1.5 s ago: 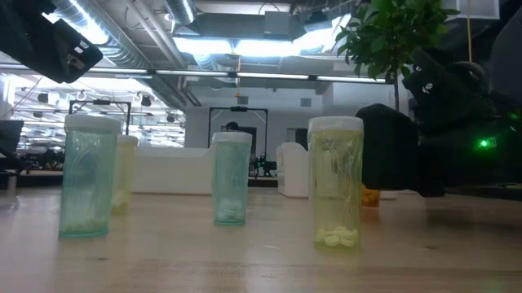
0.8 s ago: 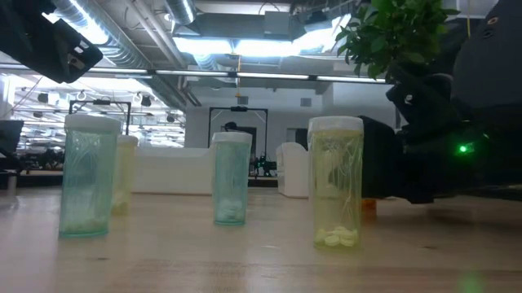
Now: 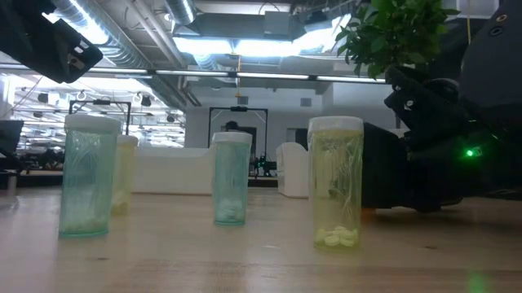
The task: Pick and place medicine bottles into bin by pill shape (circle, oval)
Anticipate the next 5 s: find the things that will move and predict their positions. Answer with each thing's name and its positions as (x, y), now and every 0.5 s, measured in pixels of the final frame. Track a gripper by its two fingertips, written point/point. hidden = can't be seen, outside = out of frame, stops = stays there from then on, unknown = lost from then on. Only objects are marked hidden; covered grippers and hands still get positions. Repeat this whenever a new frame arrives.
right gripper: (330, 192)/(380, 192) (330, 189)/(380, 189) (330, 186)/(380, 187) (330, 170)/(378, 175) (332, 103)/(366, 127) (334, 54)/(359, 91) (332, 80)/(370, 107) (331, 108)/(380, 126) (335, 149)/(382, 156) (335, 164)/(382, 168) (338, 165)/(378, 169)

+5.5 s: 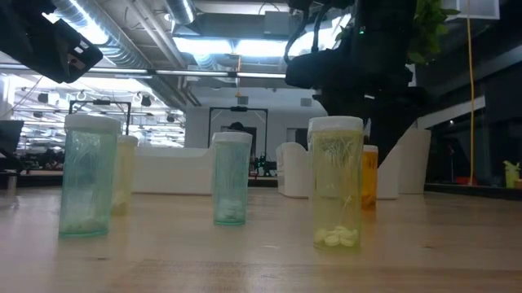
orange pill bottle: (364, 177) (342, 96) (332, 122) (322, 148) (316, 164) hidden hidden hidden hidden hidden hidden
right gripper: (350, 166)/(374, 169) (327, 93)/(355, 92) (316, 118)/(343, 117) (306, 142)/(330, 143) (299, 157)/(324, 158) (297, 157)/(327, 158) (297, 154)/(328, 155) (288, 126)/(316, 128) (299, 87)/(323, 94) (315, 51)/(336, 69) (346, 51)/(357, 68)

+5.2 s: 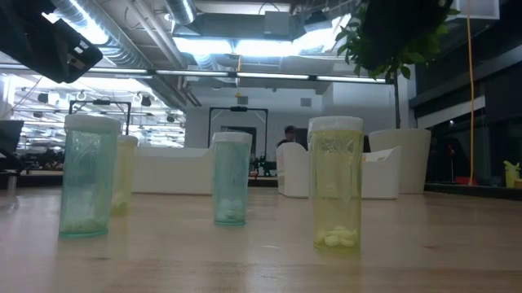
right gripper: (363, 59)/(368, 70) (390, 59)/(393, 71) (418, 63)/(424, 71) (433, 70)/(441, 76) (433, 81)/(443, 85) (427, 83)/(439, 88) (416, 77)/(432, 87) (404, 72)/(424, 85) (406, 72)/(425, 86) (409, 72)/(427, 86) (411, 86)/(431, 98)

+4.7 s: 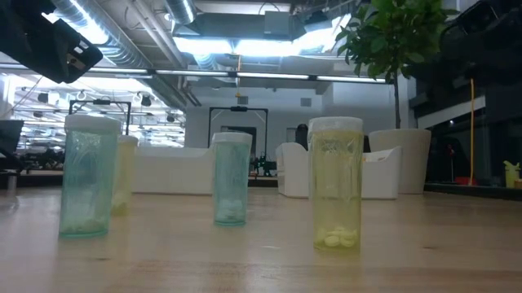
left gripper: (60, 82)/(70, 82) (60, 82)/(70, 82) (60, 82)/(70, 82) (60, 82)/(70, 82) (60, 82)/(70, 82) (60, 82)/(70, 82) (60, 82)/(70, 82) (62, 83)/(69, 83) (72, 92)/(77, 92) (104, 116)/(109, 114) outside
right gripper: (409, 72)/(427, 86) (413, 95)/(433, 106) (415, 114)/(438, 122) (415, 114)/(438, 124) (415, 113)/(437, 127) stops

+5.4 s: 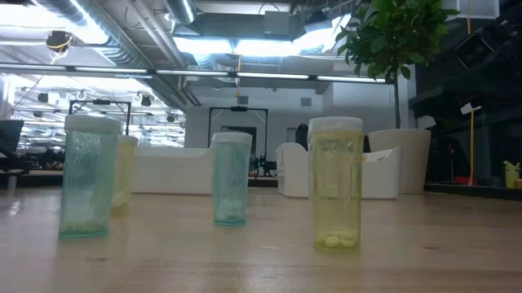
left gripper: outside outside outside outside outside outside (174, 122)/(181, 120) (179, 131)/(188, 128) (189, 147)/(198, 142) (196, 156)/(207, 149) (182, 129)/(198, 128)

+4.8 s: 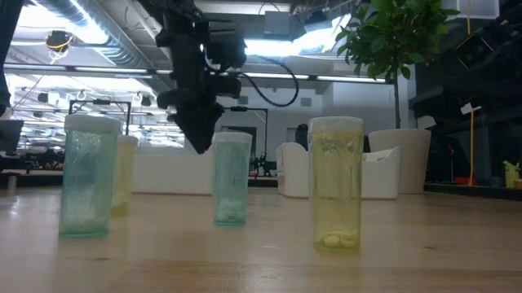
yellow pill bottle: (119, 175) (119, 175) (118, 175) (140, 181) (189, 196) (189, 196) (189, 196) (189, 196) (185, 196) (181, 196) (181, 196)
left gripper: (200, 155)/(210, 147) (154, 91)/(180, 100) (124, 116)/(163, 122) (95, 140)/(147, 144) (100, 149)/(154, 151) (128, 160)/(180, 156) (157, 165)/(206, 156) (164, 185)/(212, 176) (160, 197)/(210, 195) (158, 200)/(209, 202) (158, 204)/(201, 205)

